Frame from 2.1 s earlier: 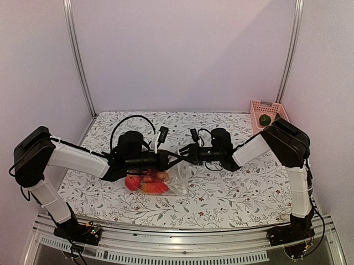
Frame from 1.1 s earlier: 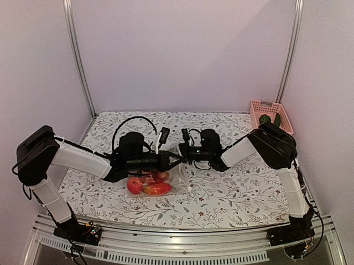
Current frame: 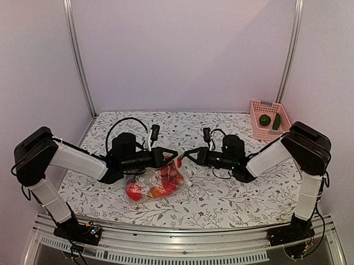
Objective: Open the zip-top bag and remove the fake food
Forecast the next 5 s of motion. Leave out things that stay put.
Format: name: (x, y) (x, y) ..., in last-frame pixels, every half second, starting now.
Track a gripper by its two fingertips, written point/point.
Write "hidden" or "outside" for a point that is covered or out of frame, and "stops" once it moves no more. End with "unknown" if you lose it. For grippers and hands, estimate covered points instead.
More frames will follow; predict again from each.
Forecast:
bunch of small red fruits: (171, 173) (181, 163) (193, 149) (220, 127) (262, 105) (270, 113) (267, 121) (268, 122) (268, 122) hidden (268, 122)
orange-red mango: (162, 190) (159, 184) (160, 183) (160, 183) (159, 184) stops
robot's left gripper: (176, 153)/(176, 153) (175, 156)/(175, 156) (175, 155)/(175, 155) (175, 155)/(175, 155) (176, 157)/(176, 157) (175, 156)/(175, 156) (175, 157)/(175, 157) (176, 157)/(176, 157) (176, 158)/(176, 158) (177, 158)/(177, 158) (180, 163)/(180, 163)
robot's right gripper: (185, 154)/(185, 154) (192, 144)/(192, 144) (203, 130)/(203, 130) (239, 109)/(239, 109) (278, 86)/(279, 87) (282, 101)/(282, 101) (278, 112)/(279, 112) (279, 113)/(284, 119) (270, 100)/(276, 105) (220, 137)/(225, 135) (192, 161)/(197, 154)

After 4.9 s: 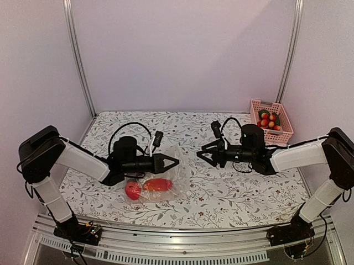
clear zip-top bag: (157, 177) (156, 181) (155, 186) (155, 186) (153, 185) (153, 185) (153, 185) (152, 185) (151, 184) (155, 183) (160, 181)
orange-red mango: (158, 185) (159, 189) (160, 193) (156, 193) (154, 192) (154, 192) (154, 192) (153, 192) (154, 191) (158, 192) (165, 190)
dark purple eggplant: (138, 169) (141, 168) (144, 168) (144, 167) (144, 167) (144, 167) (146, 167) (148, 168) (150, 168) (152, 169) (158, 171)
round red apple: (133, 190) (134, 190) (135, 190) (132, 188) (129, 187) (129, 186) (130, 186) (132, 189) (134, 188) (136, 187) (140, 185)
robot's left gripper: (178, 162)/(178, 162) (182, 168)/(182, 168) (183, 178)/(183, 178) (182, 181)/(182, 181) (177, 173)/(180, 176) (143, 157)/(154, 159) (127, 173)/(142, 172) (136, 176)/(139, 176) (141, 174)/(141, 174) (138, 171)/(138, 171) (136, 170)/(136, 170)
robot's right gripper: (197, 154)/(202, 149) (181, 185)/(185, 175) (172, 198)/(177, 185) (171, 200)/(177, 185) (166, 197)/(173, 181) (166, 197)/(174, 180) (163, 199)/(172, 180) (159, 199)/(168, 180) (159, 198)/(164, 187) (167, 199)/(171, 191) (176, 195)/(180, 188)

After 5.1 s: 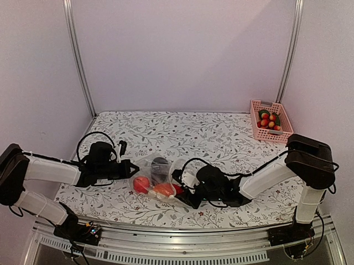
orange-red mango: (168, 190) (168, 190) (169, 188) (172, 186) (198, 167) (232, 118) (257, 102) (259, 105) (258, 111) (258, 116) (257, 116)
dark purple eggplant: (159, 171) (160, 171) (158, 170) (152, 167) (147, 165) (147, 165) stops
robot's left gripper: (138, 169)/(138, 169) (144, 170)/(144, 170) (144, 169)/(144, 169) (135, 167)/(135, 167) (132, 165)/(132, 165) (133, 165)/(133, 165) (134, 165)/(134, 165) stops
robot's right gripper: (176, 196)/(180, 188) (166, 194)/(174, 181) (170, 194)/(174, 185) (177, 190)/(182, 181) (196, 173)/(203, 166) (235, 118)/(243, 118) (260, 103)/(267, 106) (259, 107)/(265, 110) (257, 108)/(264, 112) (255, 108)/(264, 114) (236, 106)/(244, 109)

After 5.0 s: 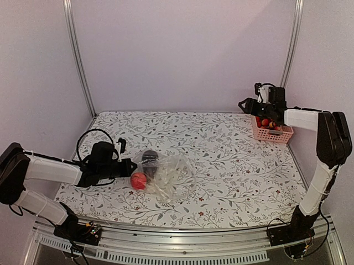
clear zip-top bag: (163, 176) (164, 175) (165, 175) (166, 176) (170, 176) (173, 176) (172, 177) (165, 173) (162, 170) (166, 168) (168, 169)
dark purple eggplant: (150, 165) (153, 165) (154, 165) (160, 167) (165, 169) (169, 171) (168, 171) (174, 173) (180, 167) (187, 161) (191, 144)
round red apple: (138, 181) (140, 181) (140, 181) (145, 182) (152, 185) (159, 186) (160, 187) (149, 182) (147, 181) (149, 181) (150, 181)
robot's left gripper: (136, 166)/(136, 166) (138, 165)/(138, 165) (138, 166)/(138, 166) (141, 165)/(141, 165) (153, 171)/(153, 171) (163, 173)/(163, 173) (161, 173)/(161, 173) (148, 167)/(148, 167) (141, 167)/(141, 167) (144, 166)/(144, 166) (146, 168)/(146, 168)
robot's right gripper: (239, 105)/(247, 107) (219, 141)/(225, 139) (196, 167)/(200, 166) (183, 176)/(186, 175) (173, 178)/(180, 178) (168, 178)/(178, 178) (168, 180)/(176, 178) (175, 181)/(183, 178) (181, 178)/(189, 175) (186, 168)/(194, 167) (185, 153)/(192, 153)

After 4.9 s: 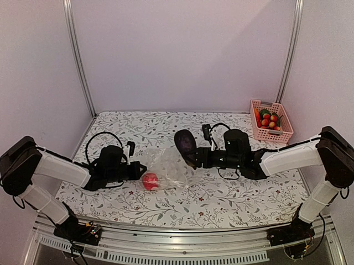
clear zip-top bag: (167, 169) (171, 168) (171, 168) (171, 168) (171, 168) (171, 168) (171, 168) (171, 169) (170, 170) (169, 174) (170, 177)
dark purple eggplant: (186, 148) (223, 119) (265, 102) (278, 93) (279, 100) (279, 105) (278, 108) (277, 110) stops
robot's left gripper: (146, 168)/(146, 168) (144, 167)/(144, 167) (144, 167)/(144, 167) (143, 167)/(143, 167) (143, 166)/(143, 166) (143, 166)/(143, 166) (143, 167)/(143, 167) (144, 167)/(144, 167) (145, 166)/(145, 166) (148, 166)/(148, 166) (153, 169)/(153, 169)
robot's right gripper: (185, 155)/(193, 155) (207, 131)/(214, 133) (261, 105)/(268, 109) (274, 97)/(281, 101) (275, 103)/(282, 106) (275, 106)/(285, 111) (272, 105)/(282, 109) (241, 110)/(250, 112) (202, 147)/(207, 144) (184, 174)/(187, 169) (170, 191)/(176, 178)

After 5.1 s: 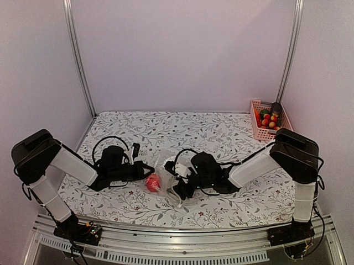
round red apple: (153, 183) (155, 181) (156, 180) (164, 178) (175, 172) (189, 159) (235, 125) (267, 117) (279, 121) (283, 125) (283, 128)
robot's right gripper: (167, 192)/(173, 179) (155, 189)/(162, 175) (151, 187)/(156, 176) (158, 187)/(164, 176) (167, 177)/(174, 167) (183, 161)/(191, 153) (233, 121)/(242, 120) (261, 114)/(269, 117) (279, 116)/(287, 121) (280, 115)/(291, 121) (261, 116)/(271, 121)

